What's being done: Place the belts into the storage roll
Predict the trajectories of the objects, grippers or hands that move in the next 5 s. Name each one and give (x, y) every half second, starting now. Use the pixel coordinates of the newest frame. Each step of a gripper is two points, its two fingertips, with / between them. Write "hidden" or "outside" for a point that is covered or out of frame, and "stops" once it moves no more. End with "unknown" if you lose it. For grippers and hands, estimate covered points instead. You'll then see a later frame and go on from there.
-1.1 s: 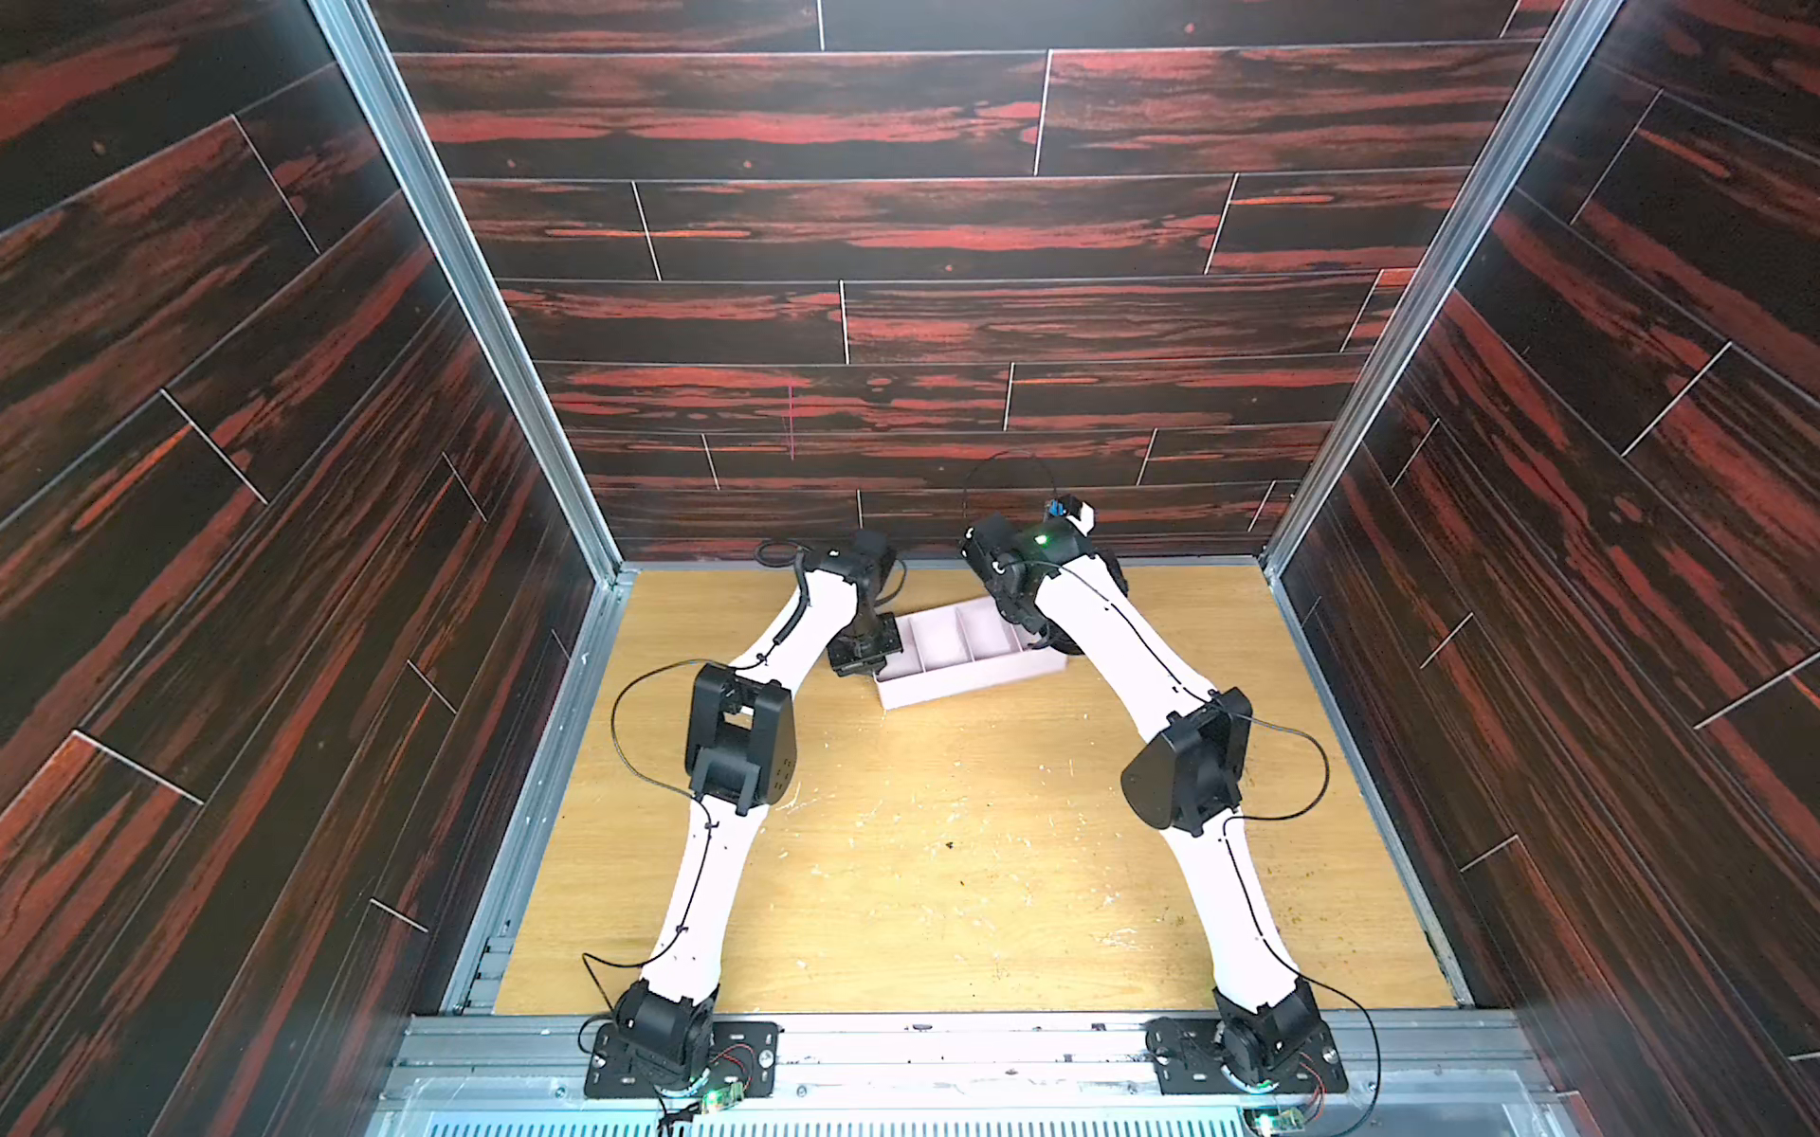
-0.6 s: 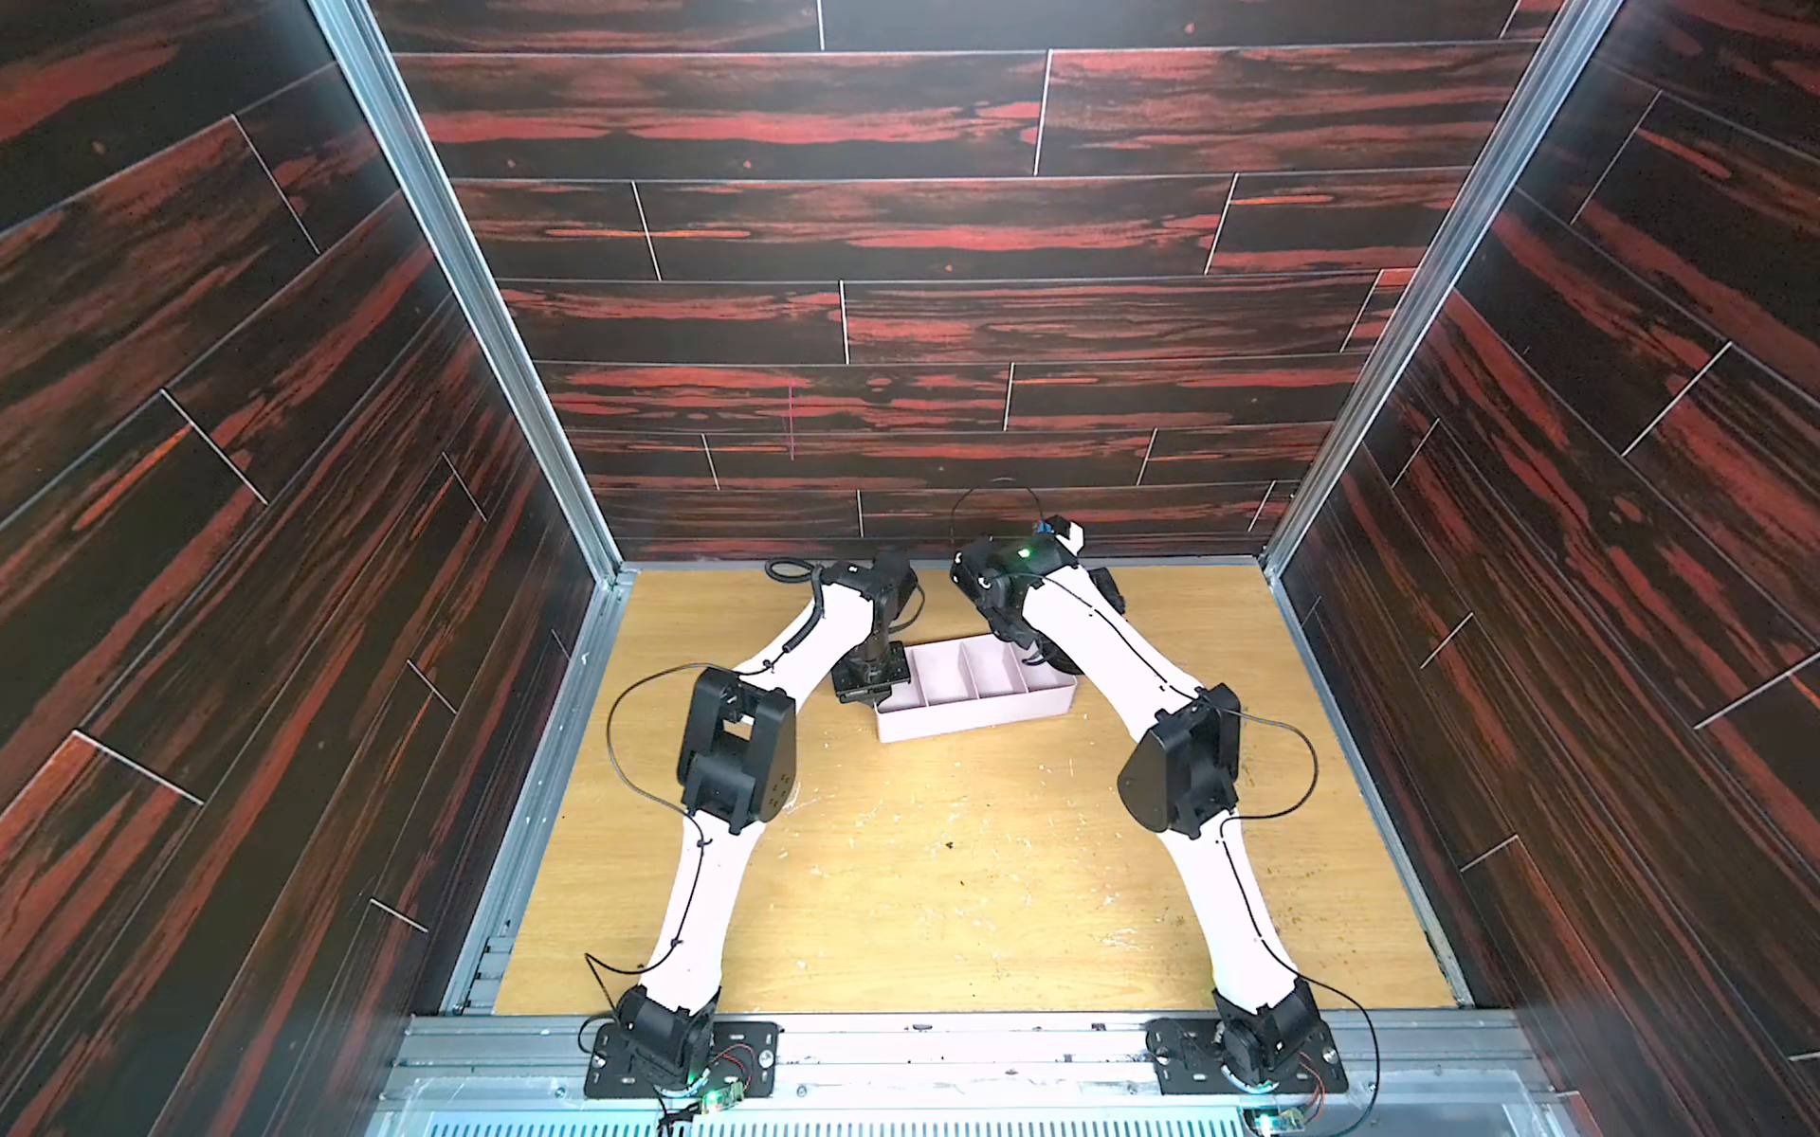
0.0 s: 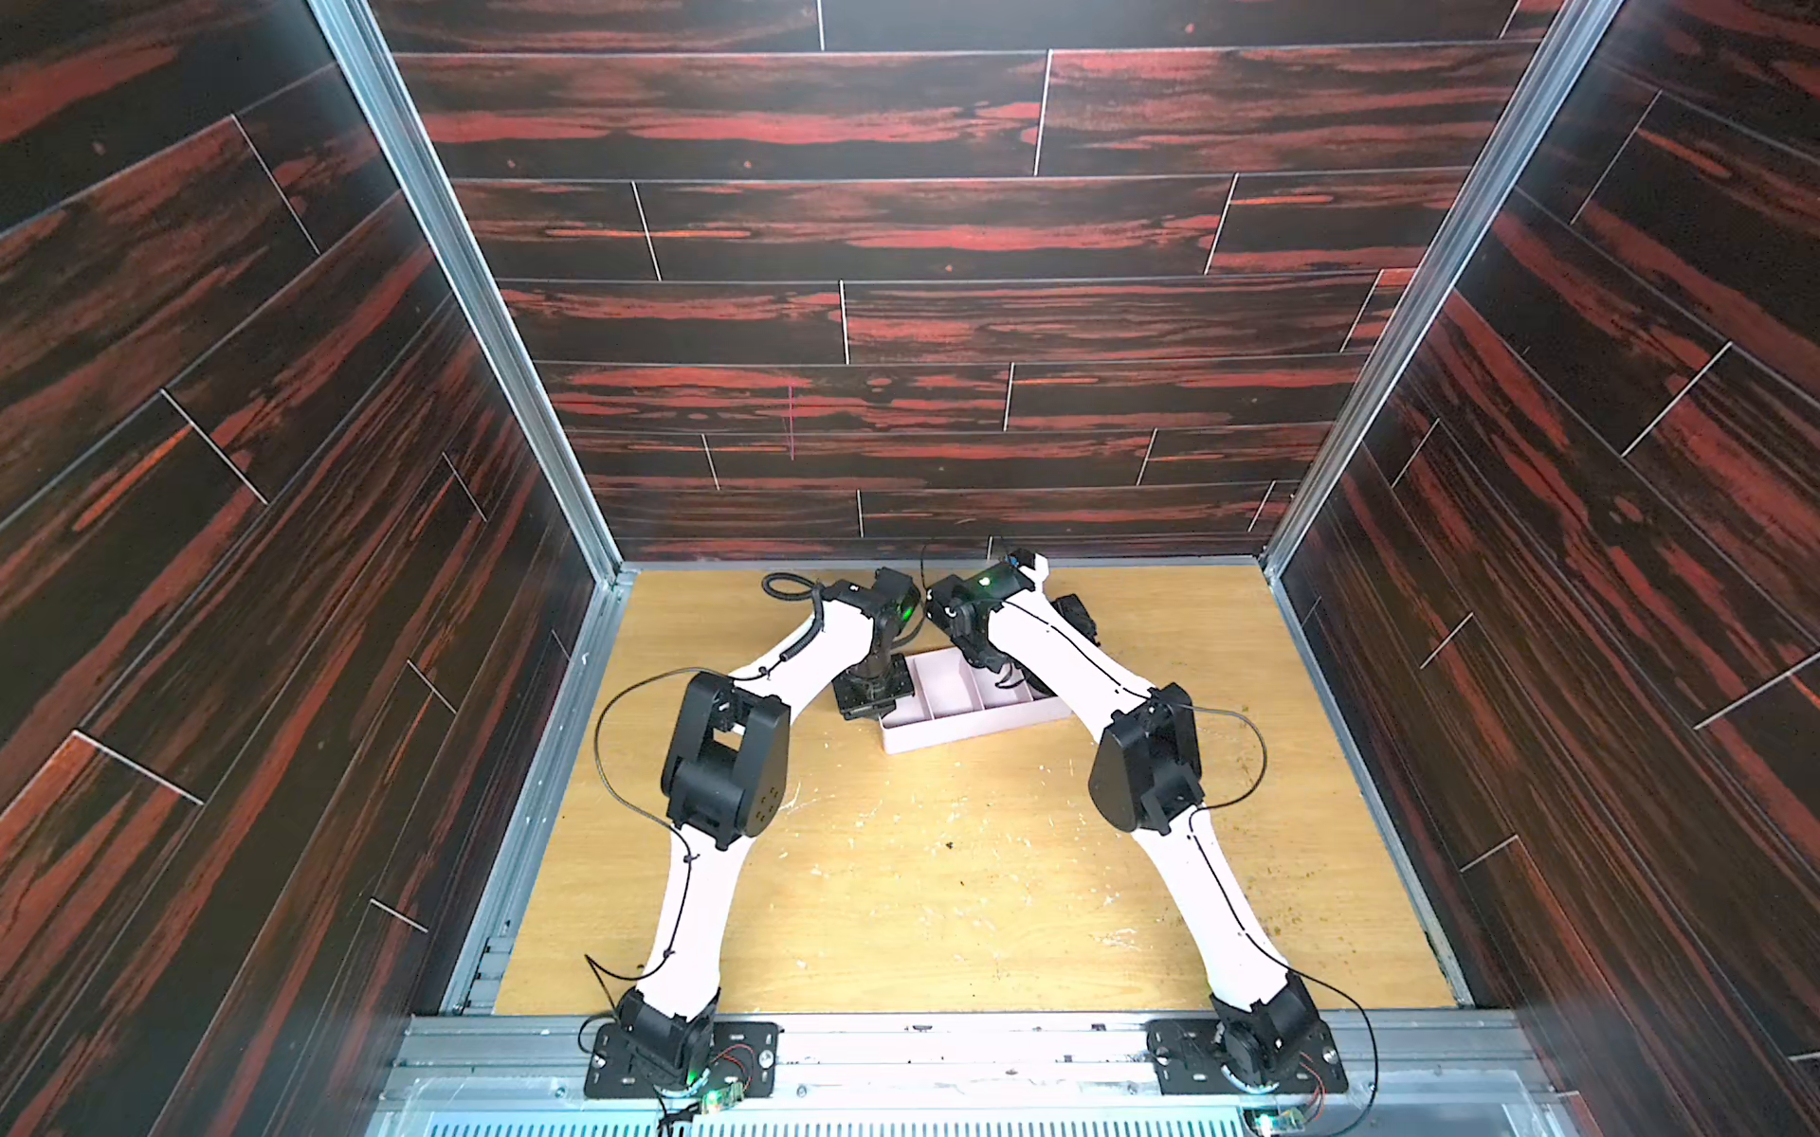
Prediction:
robot's left gripper: (880, 717)/(882, 717) (882, 718)/(883, 718) (883, 718)/(884, 718) (884, 719)/(885, 718) (882, 720)/(884, 719) (882, 719)/(883, 719) (889, 718)/(891, 717) (877, 697)/(885, 696) (805, 680)/(869, 670) (697, 674)/(766, 661) (681, 725)/(749, 719)
robot's right gripper: (1081, 631)/(1093, 626) (1072, 637)/(1083, 632) (1065, 645)/(1077, 640) (1058, 652)/(1070, 648) (1049, 659)/(1061, 655) (1050, 656)/(1062, 652) (1028, 627)/(1059, 618) (1051, 621)/(1098, 614) (1087, 656)/(1160, 653) (1148, 714)/(1222, 720) (1189, 704)/(1266, 717)

